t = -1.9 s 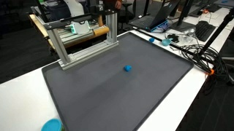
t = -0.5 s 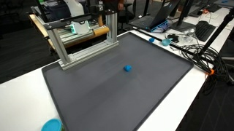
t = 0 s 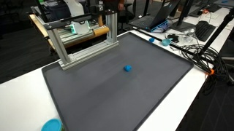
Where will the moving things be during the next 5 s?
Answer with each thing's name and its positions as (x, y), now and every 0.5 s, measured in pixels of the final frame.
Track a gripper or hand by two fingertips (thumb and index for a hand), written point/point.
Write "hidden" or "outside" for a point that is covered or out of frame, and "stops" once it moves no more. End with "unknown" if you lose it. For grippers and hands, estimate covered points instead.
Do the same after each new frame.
gripper: outside outside outside outside (92, 4)/(105, 2) (92, 8)/(104, 6) (92, 10)/(104, 8) (92, 10)/(105, 8) (93, 12)/(105, 10) (95, 13)/(103, 11) (96, 13)/(103, 11)

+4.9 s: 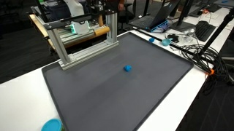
wooden roller: (102, 27) (102, 27) (102, 27) (102, 27) (102, 27) (102, 27) (107, 27) (117, 25) (122, 31) (127, 37) (129, 48)
person's hand: (118, 9)/(120, 11) (118, 9)/(120, 11) (118, 9)/(120, 11) (118, 9)/(120, 11) (118, 9)/(120, 11) (118, 9)/(120, 11) (120, 9)/(122, 11) (124, 9)/(126, 11) outside outside outside
gripper: (96, 13)/(103, 11) (96, 13)/(103, 11) (96, 11)/(105, 10) (96, 12)/(104, 11) (96, 12)/(105, 10) (97, 12)/(102, 10) (99, 12)/(104, 10) (112, 6)/(118, 4) (121, 9)/(129, 7) (122, 16)/(130, 14) (127, 32)/(134, 30)

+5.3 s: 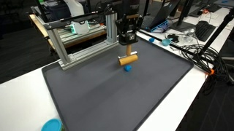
wooden roller: (128, 56) (128, 58) (127, 60) (127, 62) (127, 63) (127, 63) (127, 64) (130, 65) (132, 67) (135, 69) (139, 66)
gripper: (126, 41)/(133, 39) (126, 44)/(133, 43) (126, 48)/(133, 46) (125, 49)/(132, 47) (124, 50)/(131, 48) (125, 51)/(131, 49) (125, 52)/(132, 50) (127, 53)/(133, 51) (128, 53)/(134, 51) (133, 56)/(138, 53) (140, 52)/(146, 48)

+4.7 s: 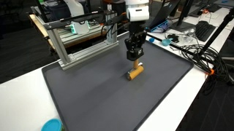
wooden roller: (136, 69) (143, 64) (138, 63) (129, 64) (126, 66) (125, 67) (129, 63) (131, 64) (132, 63) (128, 65) (127, 66)
blue play dough: hidden (147, 68) (139, 69) (130, 70) (127, 72) (125, 73) (128, 71) hidden (128, 71) stops
gripper: (133, 56)/(139, 53) (144, 47)/(150, 43) (133, 49)/(138, 45) (125, 51)/(131, 48) (122, 53)/(129, 51) (122, 53)/(128, 51) (125, 52)/(130, 48) (128, 51)/(134, 48) (129, 48)/(135, 45) (124, 52)/(131, 49) (124, 53)/(130, 50)

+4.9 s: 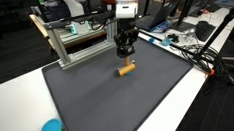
wooden roller: (127, 66) (127, 66) (127, 67) (129, 69) (131, 70) (131, 64) (131, 59) (129, 58) (126, 60) (122, 62) (121, 54)
gripper: (124, 53)/(130, 50) (124, 54)/(130, 51) (124, 54)/(130, 52) (126, 56)/(133, 53) (128, 59)/(135, 56) (133, 55)/(139, 51) (131, 40)/(137, 37) (127, 45)/(133, 42) (124, 51)/(129, 48) (120, 51)/(126, 48) (119, 51)/(124, 48)

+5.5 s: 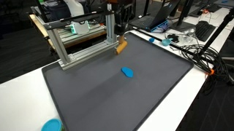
wooden roller: (121, 44) (124, 33) (124, 34) (124, 35) (125, 43) (125, 50) (124, 52) (123, 54) (124, 62) (124, 66) (126, 66)
gripper: (120, 31)/(124, 27) (126, 14)/(127, 11) (128, 16)/(129, 12) (129, 14)/(126, 11) (133, 23)/(128, 20) (135, 30)/(130, 27) (124, 38)/(118, 34) (125, 39)/(118, 34) (126, 52)/(120, 48) (125, 55)/(119, 50) (127, 57)/(121, 53)

